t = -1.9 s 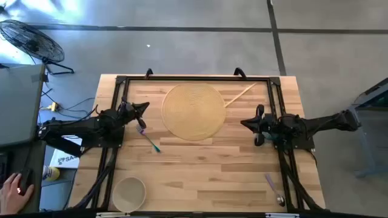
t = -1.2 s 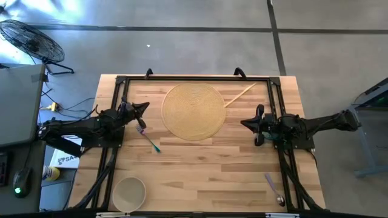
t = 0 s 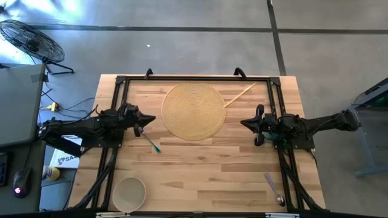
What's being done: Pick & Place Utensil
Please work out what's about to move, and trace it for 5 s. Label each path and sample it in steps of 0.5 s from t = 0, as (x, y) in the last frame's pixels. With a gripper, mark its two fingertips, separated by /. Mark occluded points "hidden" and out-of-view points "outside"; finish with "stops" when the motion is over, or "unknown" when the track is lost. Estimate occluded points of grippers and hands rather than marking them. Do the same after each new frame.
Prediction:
robot's left gripper: (156, 119)/(156, 119) (149, 136)/(149, 136) (151, 150)/(151, 150) (160, 179)/(160, 179) (156, 196)/(156, 196) (137, 209)/(137, 209) (141, 216)/outside outside (136, 205)/(136, 212) stops

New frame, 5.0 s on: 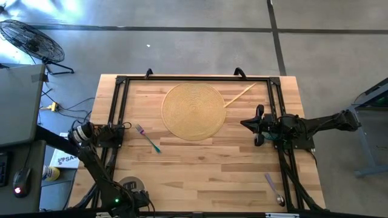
beige bowl: (129, 193) (138, 182) (147, 170) (168, 140) (186, 109) (193, 102) stops
robot's left gripper: (136, 204)/(136, 211) (134, 202)/(134, 203) (147, 190)/(147, 190) (170, 152)/(170, 152) (182, 117)/(182, 117) (194, 116)/(194, 116) (192, 115)/(192, 115) (192, 115)/(191, 116) (190, 112)/(190, 118) (183, 102)/(182, 109) (188, 87)/(188, 95)

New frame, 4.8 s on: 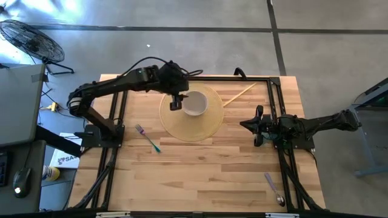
robot's left gripper: (187, 88)/(188, 96) (186, 90)/(187, 97) (161, 118)/(162, 124) (152, 125)/(154, 132) (146, 134)/(148, 141) (142, 135)/(142, 142) (145, 138)/(145, 145) (146, 135)/(146, 141) (152, 138)/(151, 142) (154, 140)/(154, 140) (162, 144)/(162, 145)

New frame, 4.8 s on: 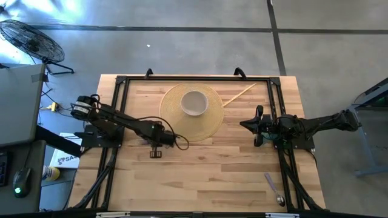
iridescent fork: hidden hidden hidden hidden (196, 125) (202, 104) (202, 93) (203, 97) (203, 99) (206, 101) (210, 101)
robot's left gripper: (160, 142)/(160, 142) (163, 145)/(163, 145) (167, 143)/(167, 143) (174, 142)/(174, 142) (198, 123)/(198, 123) (205, 98)/(205, 99) (204, 92)/(204, 92) (204, 97)/(204, 97) (204, 99)/(204, 99) (203, 101)/(203, 102) (202, 100)/(203, 102)

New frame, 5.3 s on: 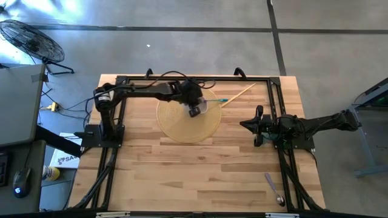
robot's left gripper: (199, 101)/(200, 103) (195, 103)/(196, 105) (190, 105)/(191, 107) (183, 107)/(184, 109) (185, 106)/(186, 107) (205, 97)/(206, 99) (215, 94)/(217, 96) (218, 96)/(220, 100) (217, 100)/(219, 104) stops

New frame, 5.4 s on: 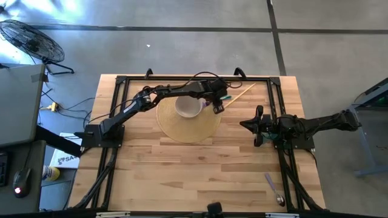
iridescent fork: (216, 101) (216, 101) (216, 101) (216, 101) (216, 101) (216, 102) (216, 102) (216, 104) (216, 106) (215, 116) (217, 119)
robot's left gripper: (220, 98)/(221, 102) (219, 96)/(221, 100) (219, 96)/(221, 99) (214, 100)/(215, 102) (212, 100)/(213, 103) (212, 103)/(213, 105) (211, 103)/(212, 105) (212, 104)/(212, 105) (212, 107)/(212, 107) (210, 118)/(210, 118) (213, 118)/(215, 121)

